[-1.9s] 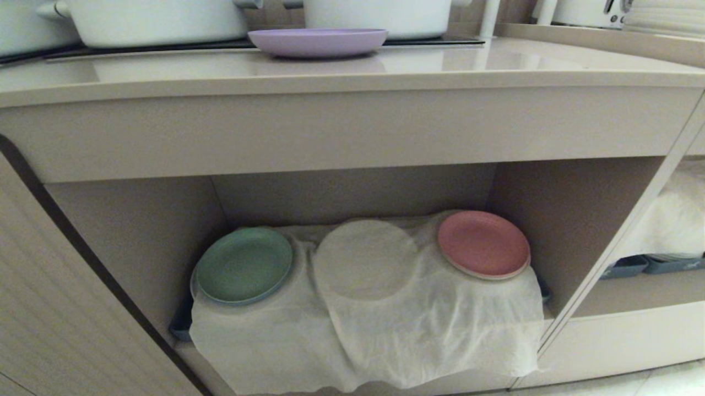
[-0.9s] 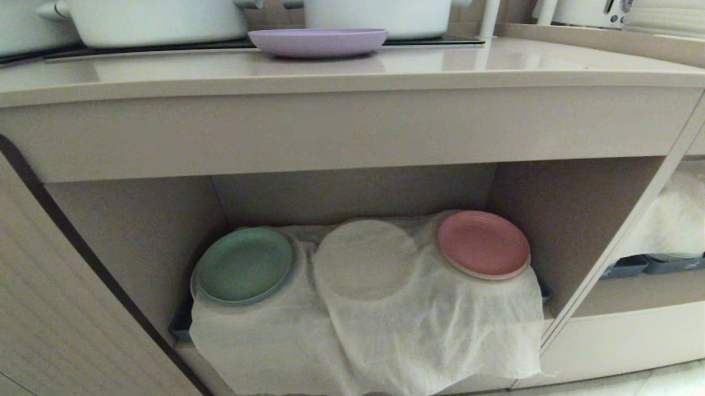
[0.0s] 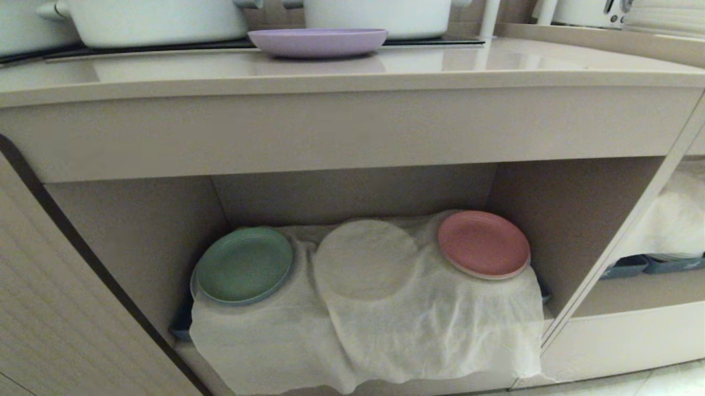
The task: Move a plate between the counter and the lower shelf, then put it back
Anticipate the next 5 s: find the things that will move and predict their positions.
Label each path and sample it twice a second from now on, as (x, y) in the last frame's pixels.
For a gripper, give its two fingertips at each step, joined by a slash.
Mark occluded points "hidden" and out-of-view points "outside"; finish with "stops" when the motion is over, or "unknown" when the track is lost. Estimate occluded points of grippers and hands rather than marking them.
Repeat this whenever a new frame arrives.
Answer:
purple plate: (317, 43) (317, 43) (317, 43) (317, 43) (317, 43) (318, 51) (322, 90) (327, 138) (330, 175) (332, 206) (334, 228)

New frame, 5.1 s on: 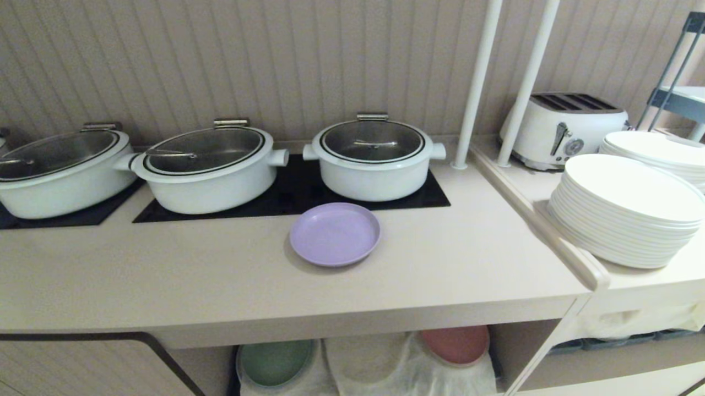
purple plate: (335, 234) (336, 244) (337, 253) (337, 256) (337, 258) (337, 259) (337, 259) (360, 260) (402, 260) (444, 260) (464, 260)

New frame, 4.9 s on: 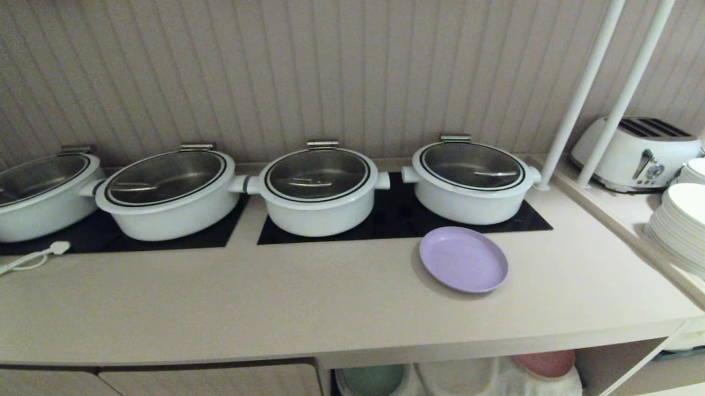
robot's right gripper: outside outside outside outside outside outside (623, 282)/(626, 283) (574, 276)/(576, 276) (564, 273)/(567, 273) (547, 278)/(549, 278) (530, 257)/(533, 257)

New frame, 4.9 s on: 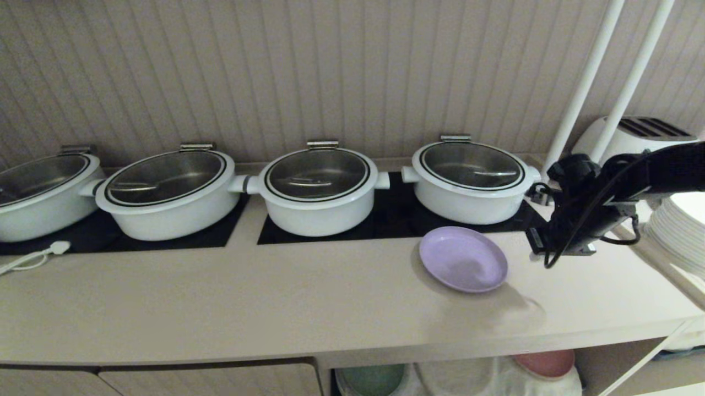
purple plate: (464, 260) (464, 260) (464, 260) (464, 260) (464, 260) (464, 260) (464, 260) (464, 260) (463, 264) (464, 272) (468, 279)
robot's right gripper: (534, 262)/(536, 262) (509, 253)/(531, 253) (499, 257)/(533, 254) (492, 264)/(530, 260) (488, 270)/(526, 266) (484, 266)/(522, 261) (481, 268)/(520, 263) (481, 270)/(520, 265) (488, 272)/(509, 269) (500, 270)/(504, 270) (504, 269)/(508, 268)

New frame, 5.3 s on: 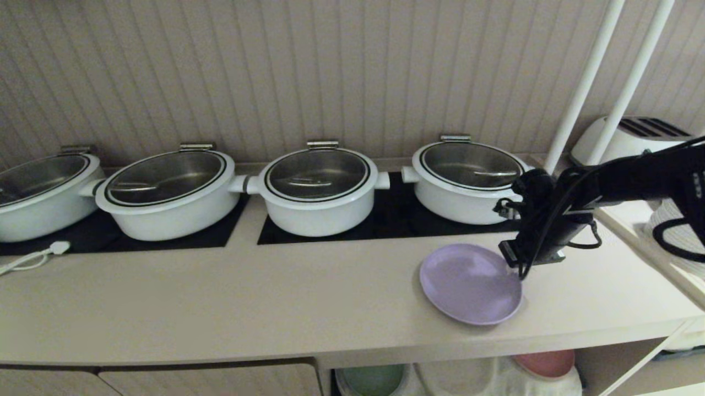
purple plate: (470, 284) (479, 293) (482, 293) (487, 293) (496, 293) (507, 302) (520, 329) (538, 360) (552, 385) (556, 391) (556, 392)
robot's right gripper: (512, 273)/(515, 272) (525, 284)/(528, 284) (531, 290)/(534, 291) (538, 290)/(541, 291) (553, 296)/(556, 296) (573, 315)/(577, 317) (587, 346)/(591, 348) (617, 389)/(622, 391) outside outside outside

